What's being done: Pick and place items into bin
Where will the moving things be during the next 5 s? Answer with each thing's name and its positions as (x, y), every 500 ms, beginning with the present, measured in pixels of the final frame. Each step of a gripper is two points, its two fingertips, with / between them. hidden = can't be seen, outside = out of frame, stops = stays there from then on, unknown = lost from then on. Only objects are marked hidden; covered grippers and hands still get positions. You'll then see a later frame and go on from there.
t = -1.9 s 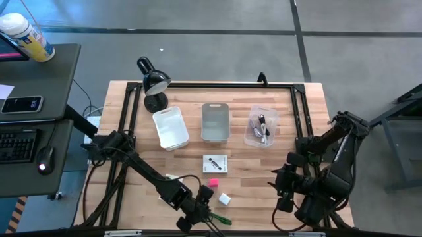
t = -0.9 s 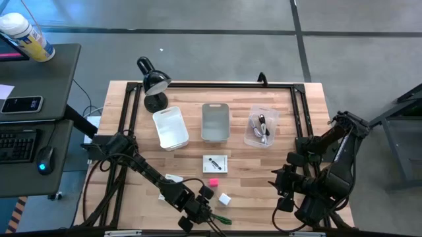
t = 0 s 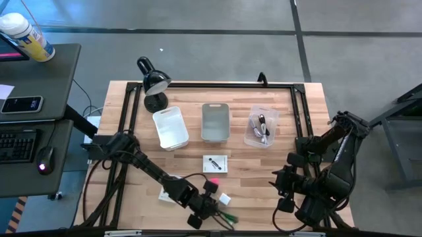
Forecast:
green coiled cable: (224, 214) (243, 196) (252, 175) (251, 179) (248, 178) stops
robot's left gripper: (214, 209)/(214, 209) (232, 190)/(232, 190) (241, 173)/(240, 175) (241, 176)/(239, 183) (213, 187)/(210, 192) (192, 168)/(189, 173) (173, 164)/(172, 169) (162, 163)/(162, 168) (165, 163)/(165, 169) stops
robot's right gripper: (270, 181)/(272, 173) (270, 182)/(272, 174) (270, 182)/(271, 174) (271, 181)/(273, 174) (261, 185)/(263, 179) (248, 183)/(250, 177) (247, 180)/(248, 174) stops

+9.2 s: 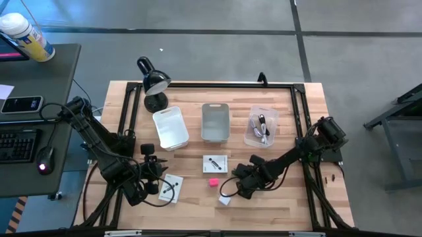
green coiled cable: hidden hidden hidden hidden (256, 174) (252, 149) (253, 137) (256, 128) stops
robot's left gripper: (167, 162)/(168, 167) (167, 162)/(168, 167) (167, 162)/(168, 167) (167, 162)/(168, 167) (168, 160)/(169, 165) (169, 158)/(169, 163) (169, 158)/(169, 163) (169, 158)/(169, 163) (169, 158)/(169, 162) (175, 162)/(175, 167) (202, 180)/(201, 185)
robot's right gripper: (243, 179)/(245, 175) (244, 178)/(244, 177) (244, 178)/(245, 177) (248, 178)/(248, 177) (246, 170)/(247, 169) (243, 140)/(244, 140) (258, 118)/(258, 118) (260, 114)/(262, 114) (252, 121)/(254, 120) (251, 148)/(252, 146) (257, 166)/(258, 164)

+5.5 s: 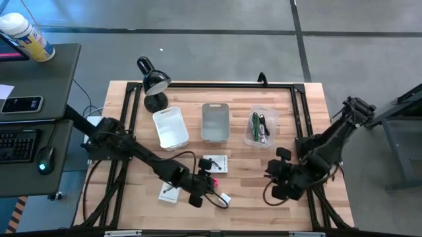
pink charger cube: (213, 182) hidden hidden hidden hidden hidden hidden hidden (231, 175) hidden hidden
robot's left gripper: (215, 182)/(214, 186) (215, 182)/(213, 188) (217, 179)/(214, 189) (216, 179)/(214, 189) (215, 181)/(213, 188) (215, 180)/(213, 188) (215, 180)/(213, 187) (216, 181)/(215, 188) (229, 180)/(227, 188) (227, 146)/(225, 153) (210, 129)/(208, 135)
robot's right gripper: (264, 176)/(265, 172) (265, 181)/(266, 174) (262, 184)/(263, 177) (261, 183)/(262, 176) stops

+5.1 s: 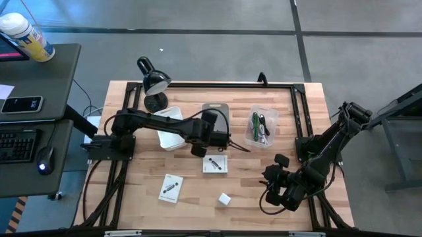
robot's left gripper: (208, 128)/(206, 134) (192, 118)/(190, 125) (176, 121)/(175, 128) (169, 124)/(170, 131) (170, 126)/(172, 132) (171, 126)/(172, 132) (170, 126)/(171, 132) (170, 126)/(171, 133) (169, 125)/(171, 136) (182, 129)/(182, 140) (205, 171)/(200, 180)
robot's right gripper: (260, 181)/(262, 175) (260, 180)/(262, 174) (260, 180)/(262, 173) (258, 177)/(260, 171) (257, 176)/(259, 169) (256, 175)/(258, 169) (256, 175)/(258, 169) (256, 175)/(258, 169) (256, 175)/(258, 169) (255, 174)/(258, 167) (255, 183)/(256, 177)

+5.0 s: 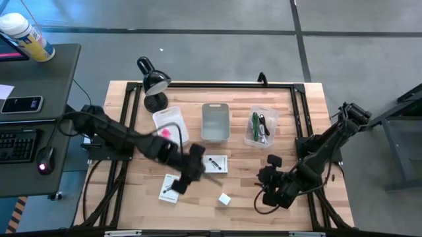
white charger cube: (224, 199) (224, 199) (224, 199) (224, 197) (218, 190) hidden hidden hidden (218, 184) stops
robot's left gripper: (205, 171)/(200, 180) (200, 186)/(195, 193) (201, 185)/(197, 193) (203, 182)/(200, 191) (196, 183)/(193, 192) (211, 182)/(208, 191) (219, 189)/(215, 197) (222, 184)/(215, 195) (220, 181)/(215, 191) (218, 184)/(213, 193) (216, 183)/(212, 191)
robot's right gripper: (255, 183)/(256, 177) (236, 207)/(237, 201) (231, 207)/(233, 201) (228, 203)/(230, 197) (221, 192)/(222, 187) (230, 194)/(232, 188) (241, 198)/(243, 192) stops

